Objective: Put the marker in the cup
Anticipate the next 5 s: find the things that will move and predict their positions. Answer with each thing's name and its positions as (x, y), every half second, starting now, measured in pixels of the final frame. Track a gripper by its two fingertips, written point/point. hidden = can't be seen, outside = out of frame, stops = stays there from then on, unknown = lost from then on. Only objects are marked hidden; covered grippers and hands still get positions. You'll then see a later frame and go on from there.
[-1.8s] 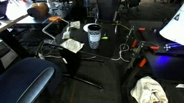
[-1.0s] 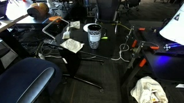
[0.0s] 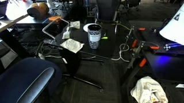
yellow highlighter marker: (99, 38) (99, 38) (99, 38) (99, 38) (99, 38) (99, 38) (99, 38) (99, 38) (99, 38) (99, 37) (100, 32)
gripper: outside (112, 6)/(119, 10) (112, 7)/(119, 11) (108, 15)/(113, 20) (107, 24)/(112, 29) (104, 30)/(107, 35) (102, 33)/(105, 39) (102, 34)/(105, 40) (101, 36)/(103, 40) (101, 38)/(102, 39) (103, 32)/(104, 33)

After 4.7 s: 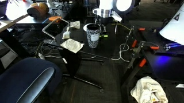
yellow highlighter marker: (99, 36) (101, 28) (102, 19) hidden hidden hidden hidden hidden hidden hidden hidden
gripper: (102, 36)/(102, 37) (106, 27)/(106, 28) (107, 19)/(107, 20) (107, 10)/(107, 11) outside outside outside outside outside outside outside

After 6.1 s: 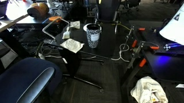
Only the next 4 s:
yellow highlighter marker: (100, 0) (97, 4) (94, 9) (93, 12) (93, 15) (92, 18) (92, 23) (93, 27) (93, 31)
gripper: outside outside outside (90, 3)/(92, 2) (91, 9)/(93, 9) (90, 16)/(92, 15) (90, 19)/(92, 19) (86, 16)/(97, 13) outside

